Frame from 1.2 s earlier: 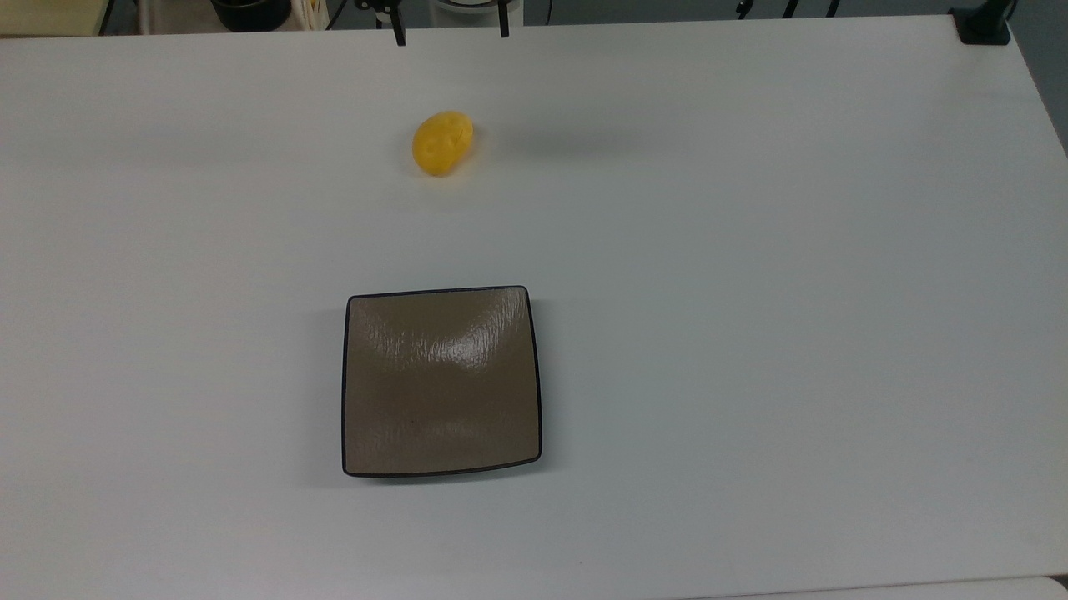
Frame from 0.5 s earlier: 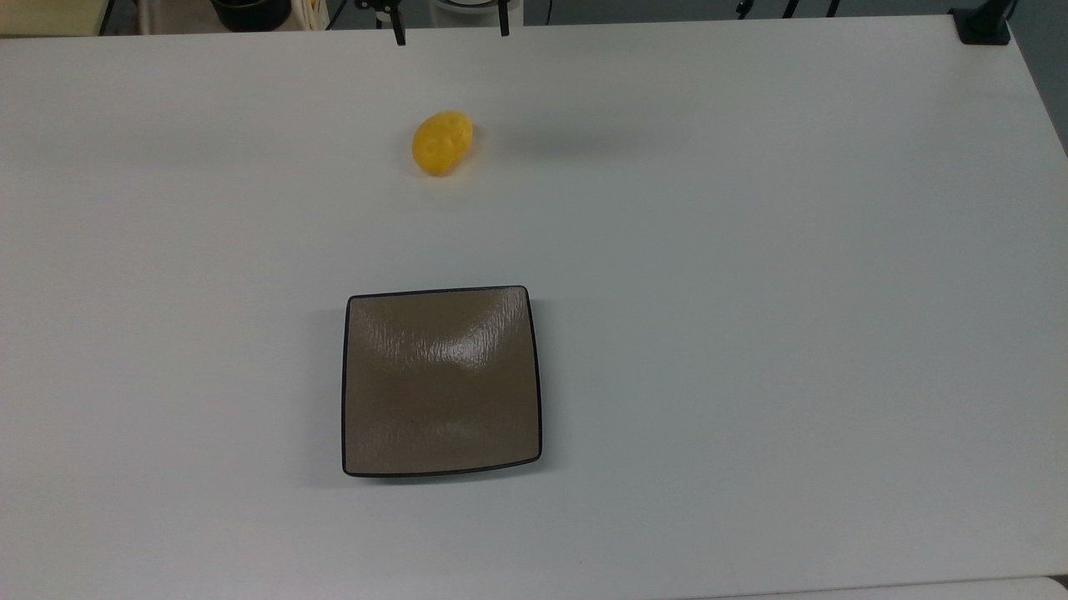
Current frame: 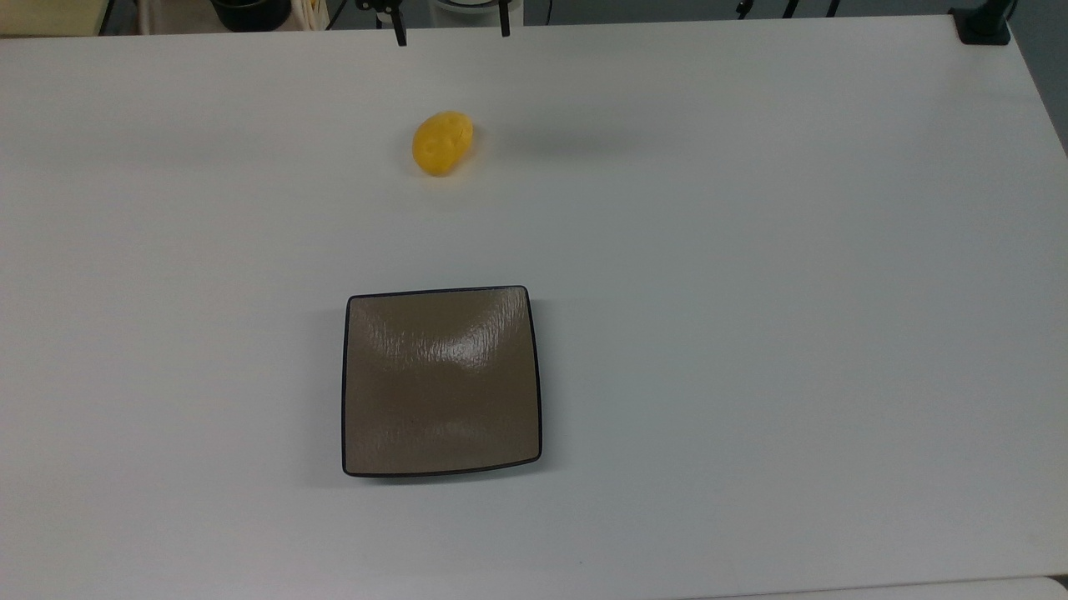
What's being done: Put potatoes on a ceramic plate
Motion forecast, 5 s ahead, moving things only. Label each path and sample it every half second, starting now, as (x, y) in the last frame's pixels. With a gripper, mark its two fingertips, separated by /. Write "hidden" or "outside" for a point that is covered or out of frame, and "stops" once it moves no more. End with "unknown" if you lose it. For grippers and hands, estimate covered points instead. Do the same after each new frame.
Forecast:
yellow potato: (442, 143) (442, 143) (442, 143) (442, 143) (442, 143) (442, 143) (442, 143) (442, 143) (441, 145) (431, 142) (416, 117)
gripper: (407, 39)/(500, 31) (418, 47)/(508, 38) (420, 8)/outside (426, 11)/(506, 3) (429, 36)/(503, 29) (421, 86)/(491, 84) (413, 118)/(480, 122) (409, 142)/(473, 151) (418, 151)/(467, 158) (413, 155)/(463, 162) (385, 127)/(442, 137)

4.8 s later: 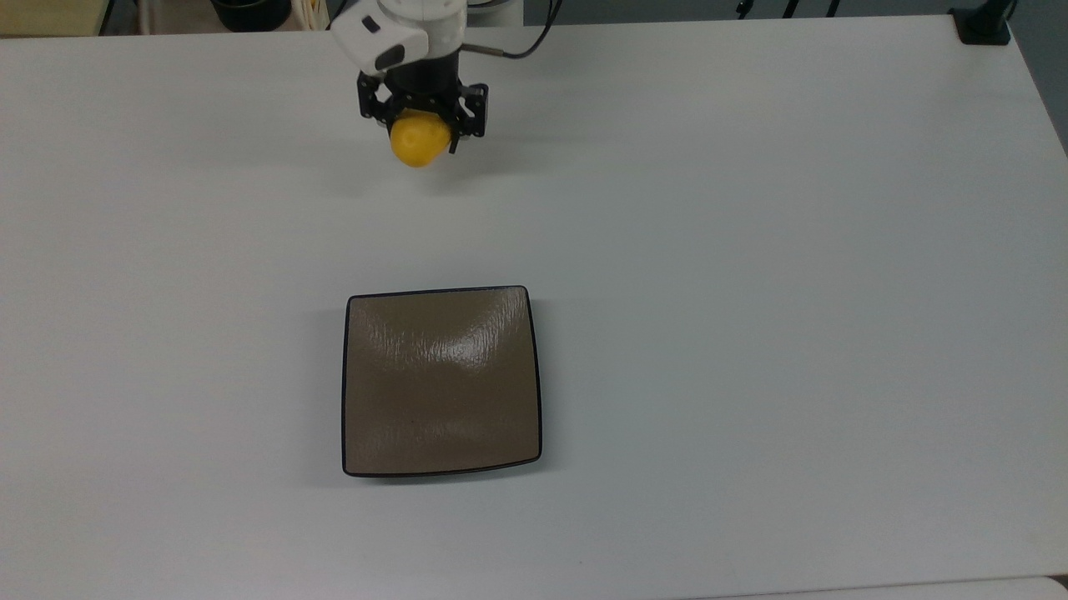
yellow potato: (420, 135) (409, 89) (407, 62) (408, 164) (399, 280) (408, 345) (426, 369) (432, 384) stops
gripper: (397, 142)/(451, 151) (383, 94)/(446, 100) (380, 74)/(449, 77) (379, 170)/(448, 169) (370, 293)/(438, 293) (378, 362)/(442, 362) (398, 385)/(459, 383) (393, 381)/(472, 378) (398, 348)/(481, 344) (361, 161)/(455, 160) outside

